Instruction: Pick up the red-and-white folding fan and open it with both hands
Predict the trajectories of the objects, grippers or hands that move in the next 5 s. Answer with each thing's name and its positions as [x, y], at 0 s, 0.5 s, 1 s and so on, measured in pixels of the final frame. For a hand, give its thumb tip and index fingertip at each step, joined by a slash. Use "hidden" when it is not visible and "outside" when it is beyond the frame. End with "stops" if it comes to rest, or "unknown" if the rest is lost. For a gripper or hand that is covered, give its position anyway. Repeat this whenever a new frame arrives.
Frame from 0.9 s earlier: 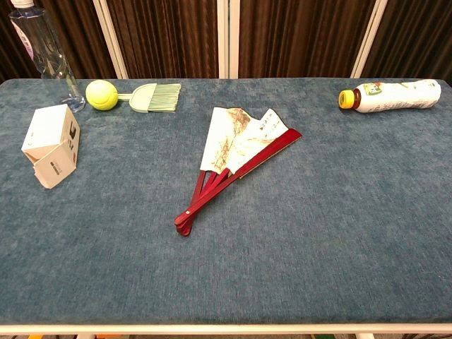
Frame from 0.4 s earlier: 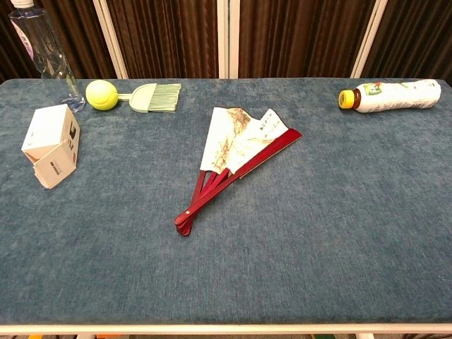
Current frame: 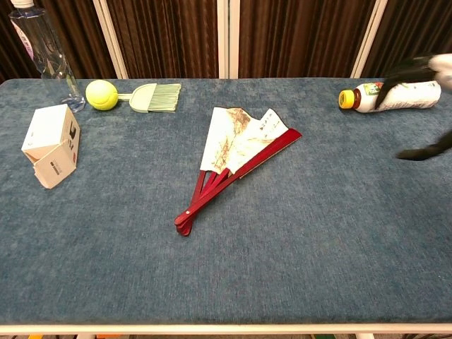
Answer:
red-and-white folding fan: [235, 153] [235, 153] [235, 153] [234, 150] [235, 142] [232, 136] [241, 129] [265, 114] [270, 58] [243, 33] [225, 31]
left robot hand: outside outside outside outside outside outside outside outside [101, 95]/[104, 65] [156, 90]/[145, 64] [194, 82]/[172, 60]
right robot hand: [397, 155]/[376, 108] [291, 172]/[274, 137] [246, 181]/[230, 155] [235, 177]/[221, 160] [238, 164]/[222, 146] [235, 156]/[217, 136] [246, 141]/[235, 127] [262, 112]/[257, 100] [265, 42]/[268, 19] [245, 6]/[252, 0] [223, 1]/[233, 0]

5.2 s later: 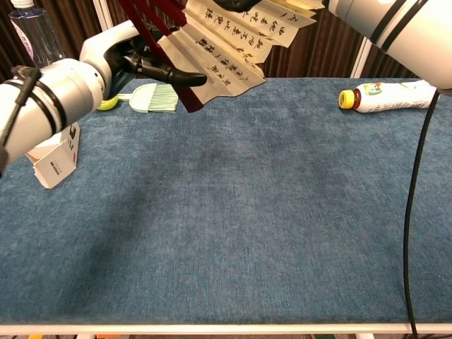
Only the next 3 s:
red-and-white folding fan: [219, 32] [226, 34] [237, 60] [267, 86] [279, 102] [293, 134] [310, 168]
left robot hand: [206, 79]/[181, 59] [177, 58]/[153, 52] [135, 74]/[118, 53] [135, 101]/[129, 82] [142, 119]/[148, 93] [147, 142]/[172, 88] [145, 157]/[181, 86]
right robot hand: [215, 1]/[226, 0] [233, 1]/[244, 0] [299, 31]/[304, 11] [343, 72]/[340, 49] [368, 91]/[349, 62] [390, 132]/[338, 70] [421, 177]/[354, 109]

